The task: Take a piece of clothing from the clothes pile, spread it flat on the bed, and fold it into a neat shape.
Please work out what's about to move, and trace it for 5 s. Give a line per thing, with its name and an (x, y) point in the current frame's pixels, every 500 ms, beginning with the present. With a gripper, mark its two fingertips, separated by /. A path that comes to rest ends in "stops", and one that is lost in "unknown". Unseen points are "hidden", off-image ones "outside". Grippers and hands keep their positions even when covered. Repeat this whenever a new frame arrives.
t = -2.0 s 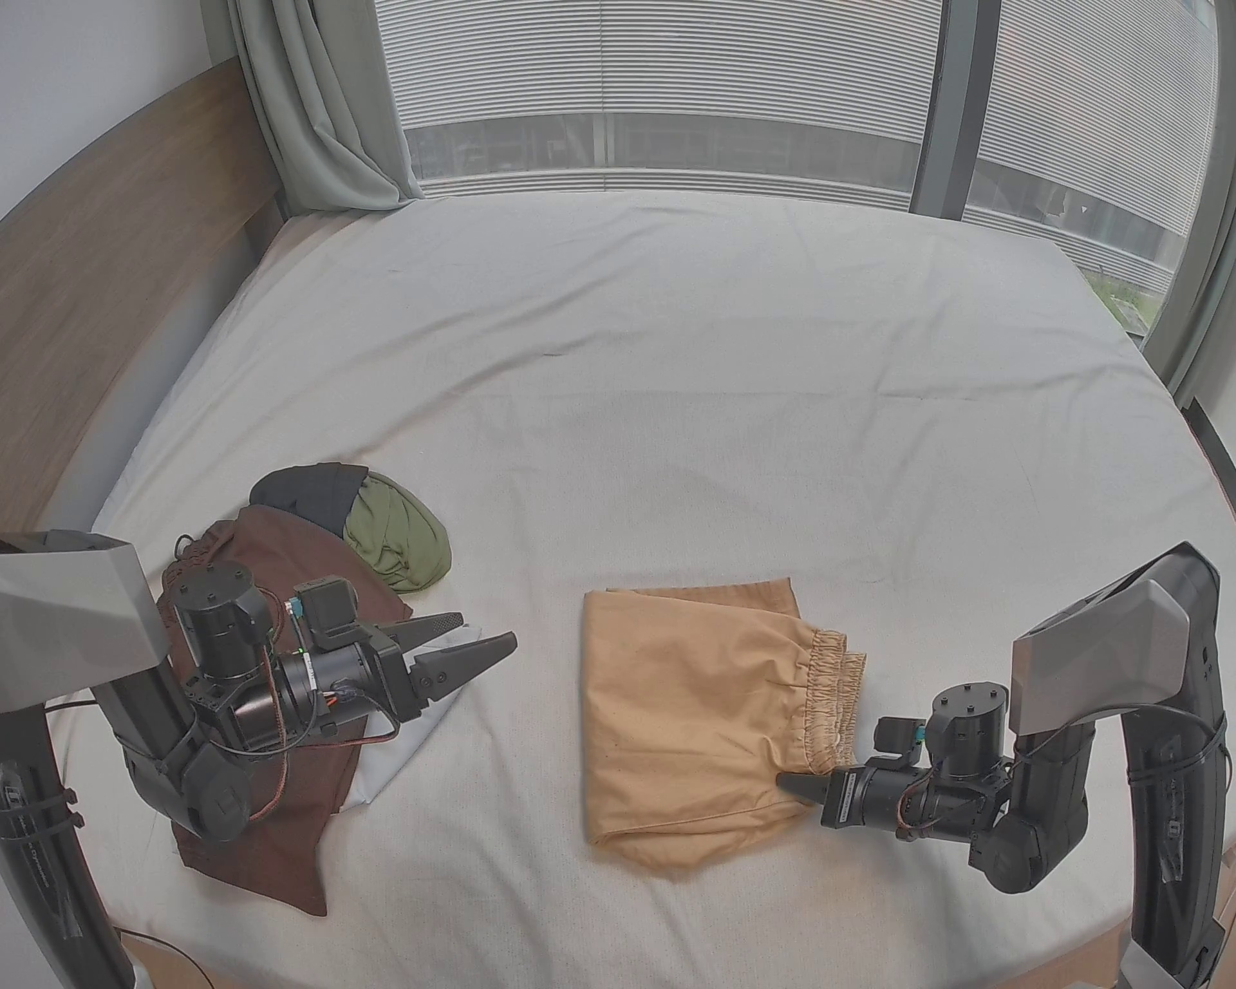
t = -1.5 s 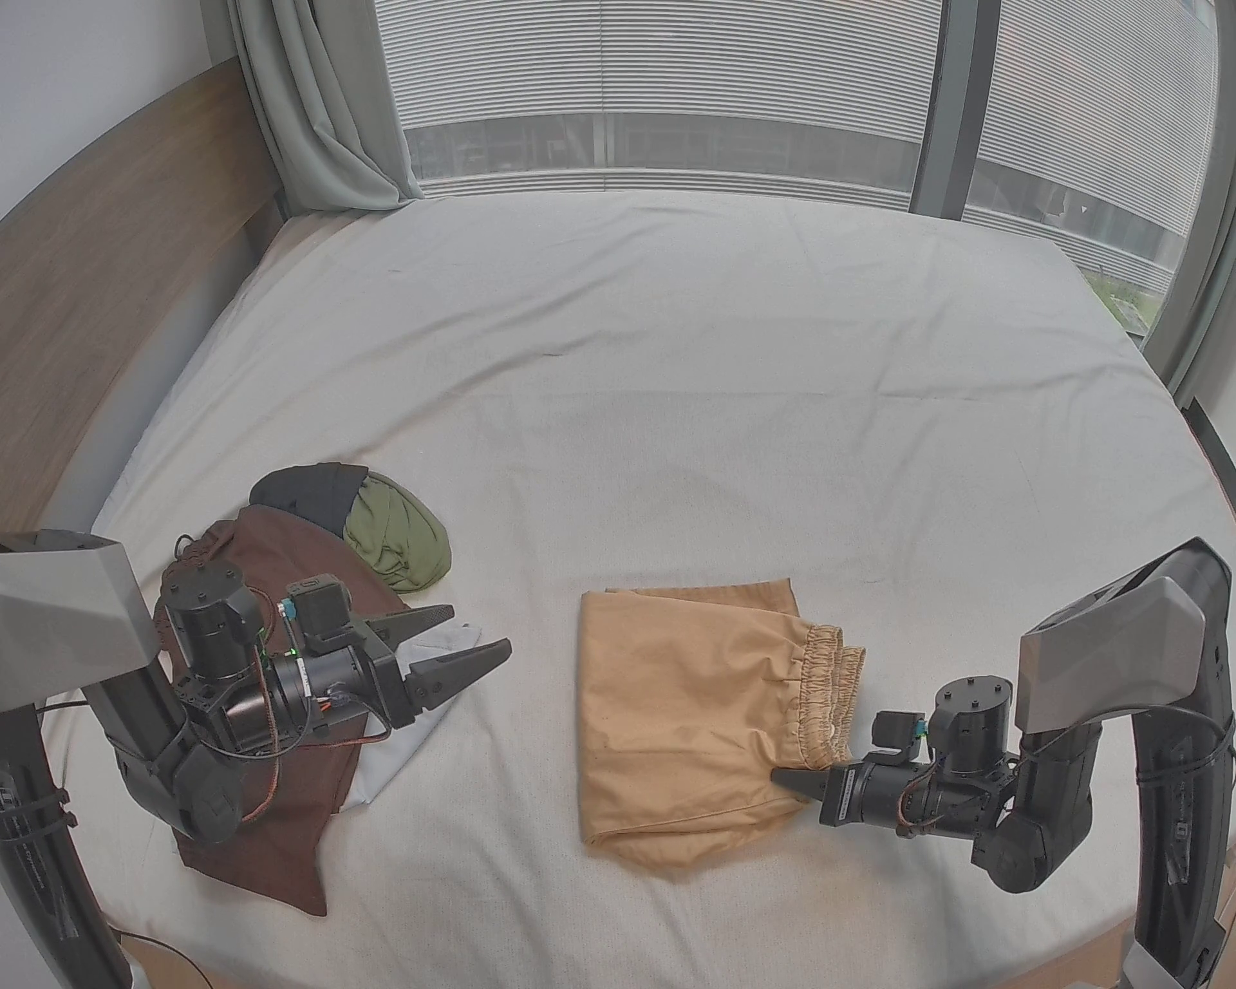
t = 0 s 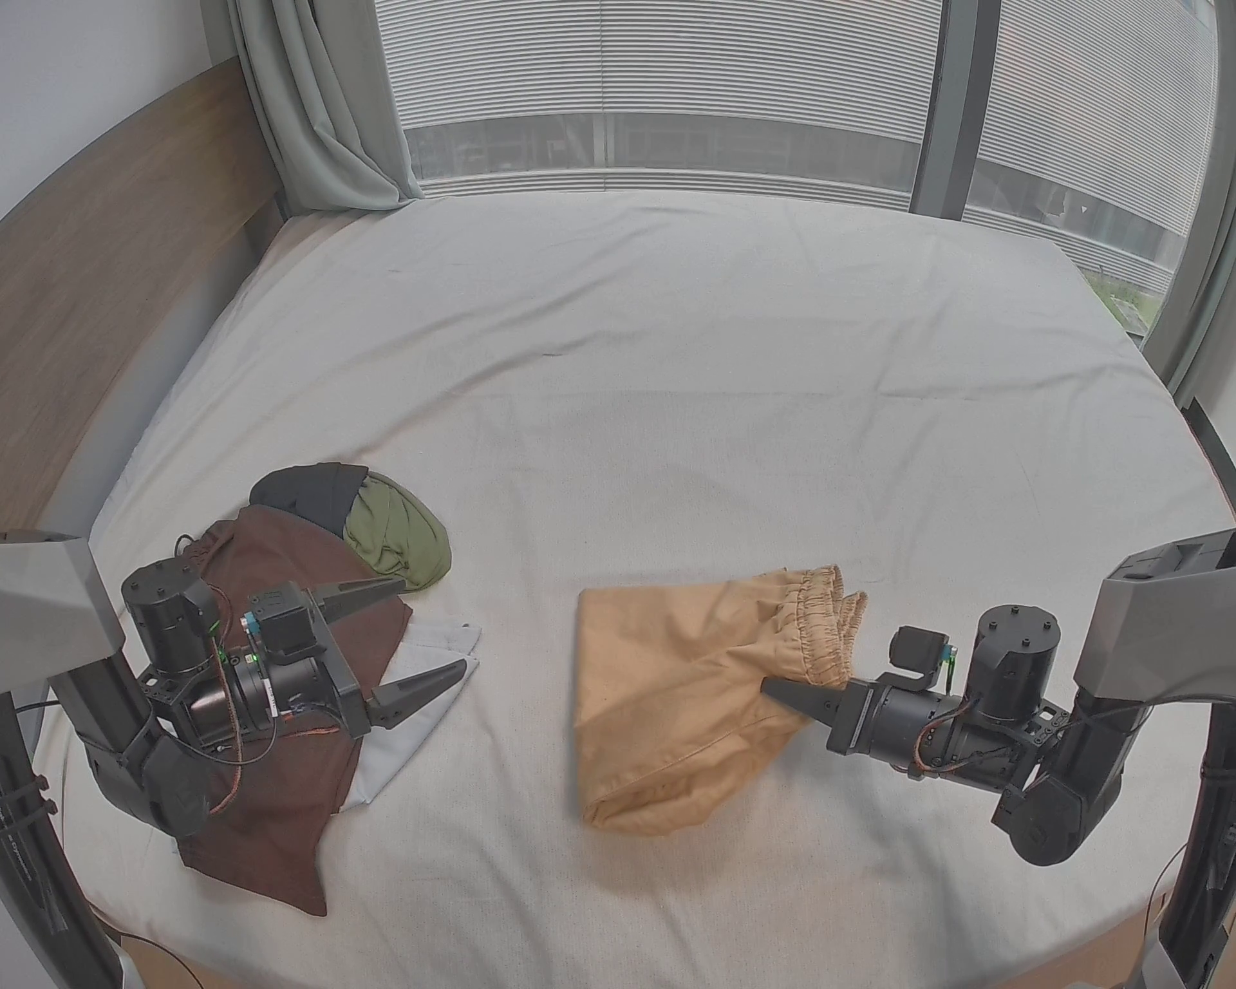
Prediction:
tan shorts: (699, 686) (698, 660) (703, 642) (706, 624) (698, 578) (680, 521) (680, 454) (664, 415) (662, 390) (662, 454) (660, 498)
robot's right gripper: (766, 679)/(774, 680) (766, 643)/(773, 643) (767, 604)/(774, 605) (767, 578)/(773, 580) (763, 528)/(768, 530) (741, 462)/(746, 466) (734, 399)/(739, 404) (713, 368)/(719, 374) (706, 340)/(711, 346) (697, 412)/(703, 417) (708, 509)/(714, 514)

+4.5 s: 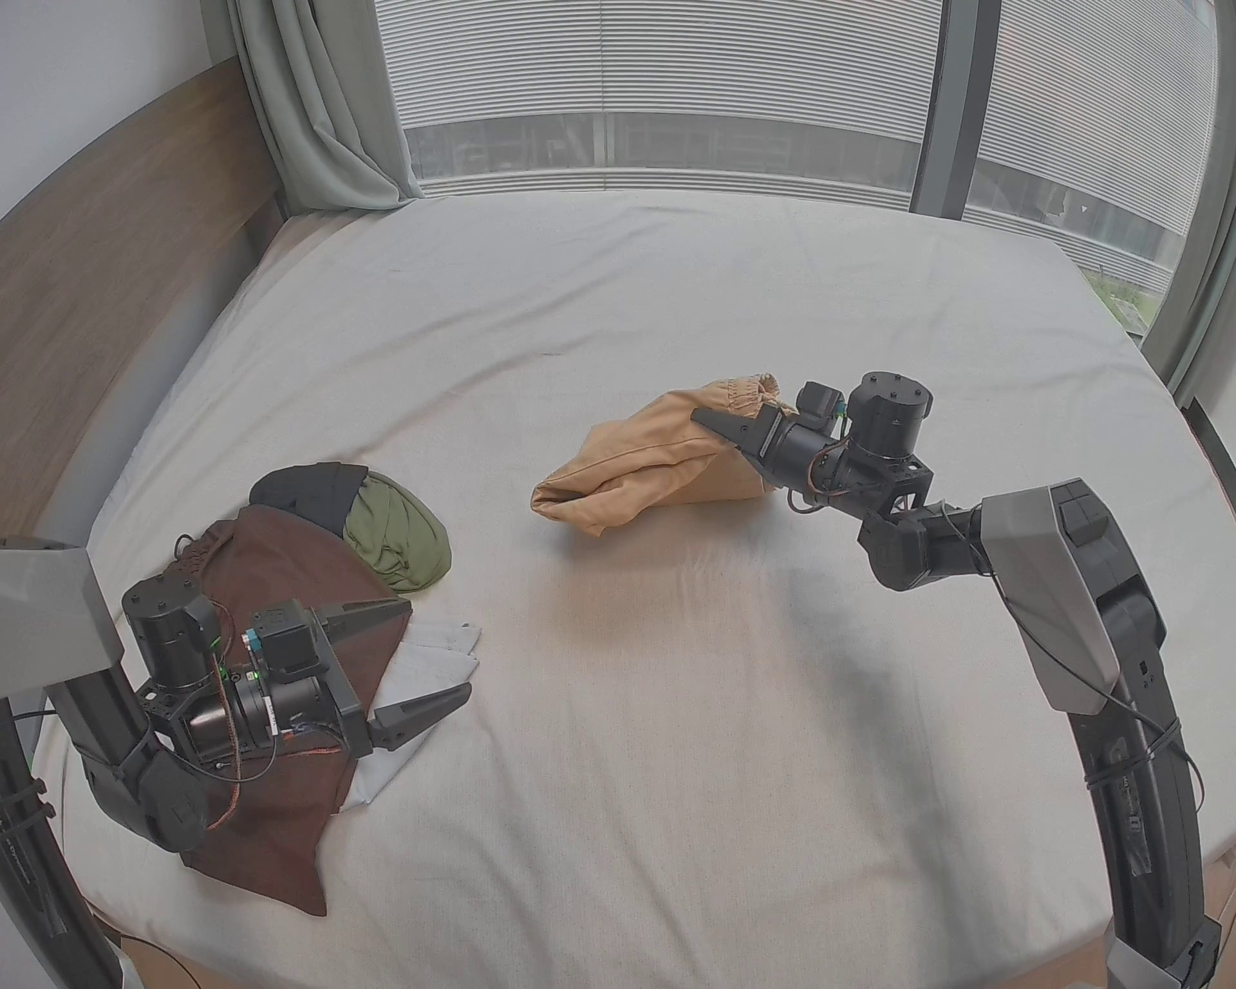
tan shorts: (662, 454) (660, 498) (660, 525) (664, 537) stops
robot's left gripper: (411, 609)/(468, 690) (411, 610)/(468, 691) (412, 612)/(468, 693) (412, 611)/(469, 693) (411, 608)/(468, 689) (412, 609)/(469, 690) (412, 610)/(469, 692) (428, 602)/(485, 691) (393, 571)/(457, 692) (219, 539)/(301, 639) (132, 622)/(213, 718)
robot's right gripper: (697, 412)/(703, 417) (708, 509)/(714, 514) (707, 575)/(713, 578) (705, 572)/(734, 589) (778, 497)/(808, 524) (745, 484)/(778, 508) (719, 530)/(755, 549) (776, 482)/(816, 494) (913, 598)/(970, 547) (1130, 562)/(1177, 500) (1171, 758)/(1222, 673)

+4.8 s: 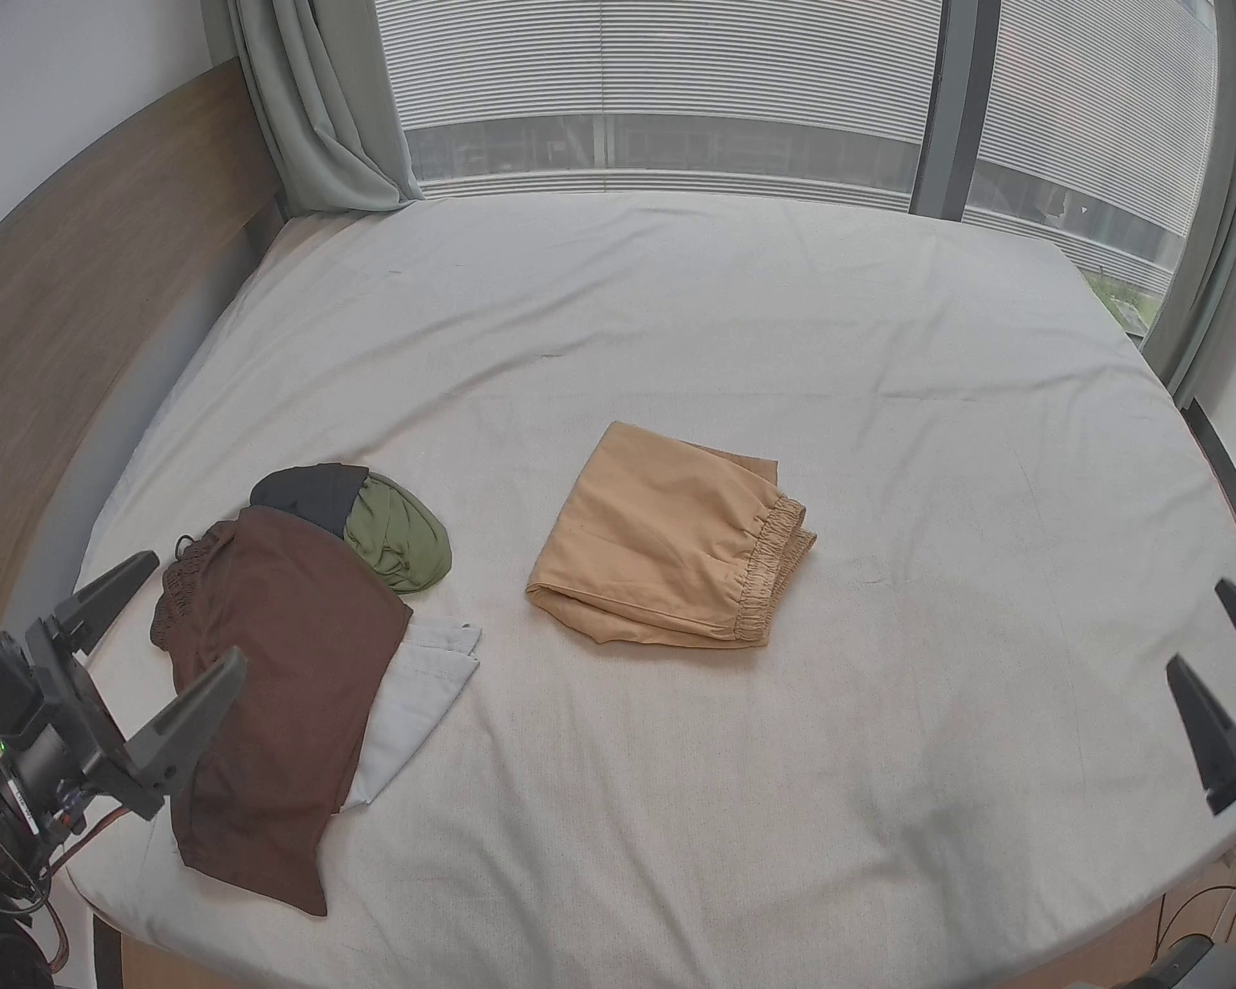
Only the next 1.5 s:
robot's left gripper: (151, 561)/(232, 655) (120, 751)/(208, 851) (88, 834)/(181, 912) (69, 836)/(163, 895)
robot's right gripper: (1180, 658)/(1225, 583) (1141, 844)/(1204, 774) (1163, 830)/(1230, 774) (1174, 819)/(1234, 775)

